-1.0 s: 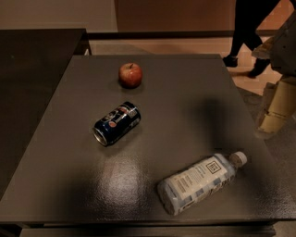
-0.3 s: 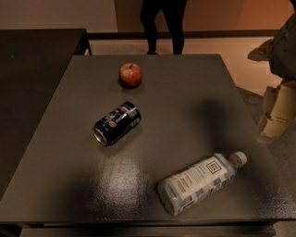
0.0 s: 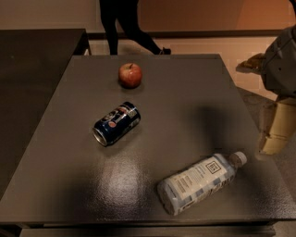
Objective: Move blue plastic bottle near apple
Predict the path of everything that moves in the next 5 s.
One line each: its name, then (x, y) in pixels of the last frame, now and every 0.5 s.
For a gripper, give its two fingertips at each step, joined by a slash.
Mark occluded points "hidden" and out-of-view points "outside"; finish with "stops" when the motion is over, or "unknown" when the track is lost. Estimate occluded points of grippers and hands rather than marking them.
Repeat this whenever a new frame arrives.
clear plastic bottle with blue and white label: (200, 182) (200, 182) (200, 182) (200, 182) (200, 182) (200, 175) (203, 152) (209, 118) (210, 93) (201, 87) (193, 80)
robot gripper with tan fingers: (262, 157)/(237, 69) (258, 188)/(220, 95) (253, 207)/(208, 115) (244, 211)/(202, 133) (227, 196)/(204, 154) (224, 185)/(207, 151) (223, 164)/(210, 130) (225, 130)/(217, 102) (224, 106)/(219, 82) (213, 100)/(212, 77) (203, 93)/(205, 73)

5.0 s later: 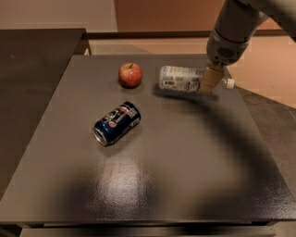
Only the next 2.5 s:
clear plastic bottle with blue and white label: (193, 80) (188, 80) (183, 81) (179, 82) (177, 82) (177, 84)
robot gripper with tan fingers: (203, 93)/(205, 73) (197, 93)/(199, 73) (191, 94)/(194, 74) (187, 95)/(191, 75) (185, 95)/(189, 75) (182, 102)/(192, 68)

